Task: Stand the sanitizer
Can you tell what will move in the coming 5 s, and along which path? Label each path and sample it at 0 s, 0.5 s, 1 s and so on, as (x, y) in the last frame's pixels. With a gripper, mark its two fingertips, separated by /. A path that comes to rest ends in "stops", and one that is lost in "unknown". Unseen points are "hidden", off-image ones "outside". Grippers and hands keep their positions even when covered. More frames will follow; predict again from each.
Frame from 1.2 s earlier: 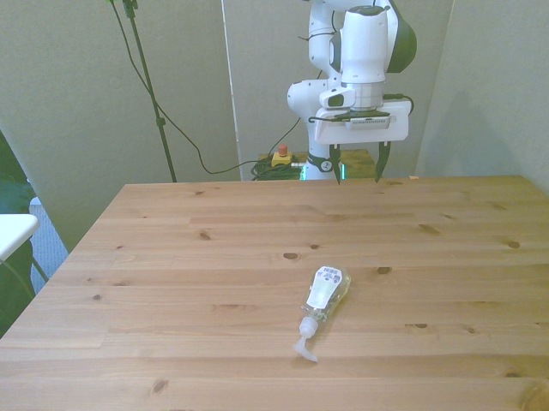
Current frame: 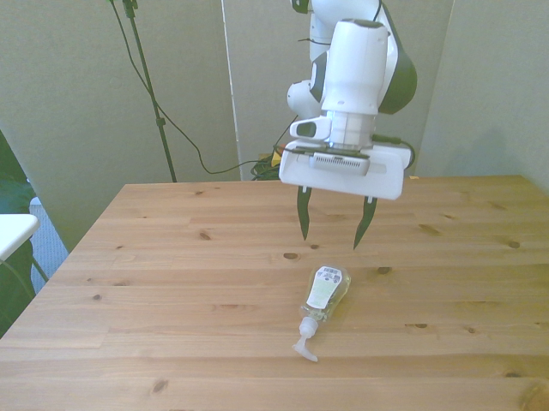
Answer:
clear sanitizer pump bottle: (323, 304) (323, 304) (323, 304) (323, 304) (323, 304) (325, 306) (327, 307) (338, 304) (354, 296) (360, 300) (361, 300)
robot gripper with dark fingers: (305, 240)/(354, 249) (284, 304)/(337, 320) (280, 331)/(332, 350) (284, 337)/(326, 353) (288, 340)/(318, 351) (292, 335)/(317, 344) (295, 327)/(318, 334) (313, 305)/(334, 311) (339, 271)/(361, 277) (348, 276)/(370, 283) (342, 275)/(376, 286)

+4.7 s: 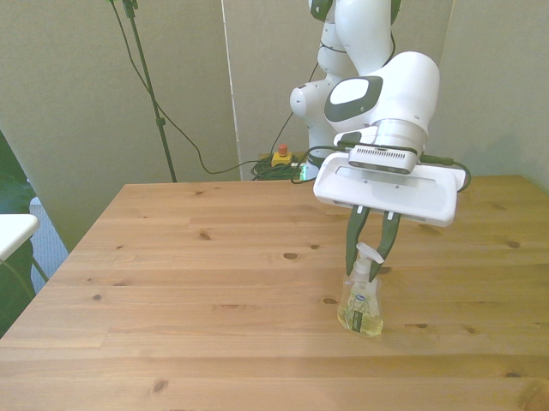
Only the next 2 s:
robot gripper with dark fingers: (348, 276)/(370, 283) (338, 275)/(379, 288) (335, 265)/(387, 279) (342, 239)/(391, 249) (346, 224)/(394, 231)

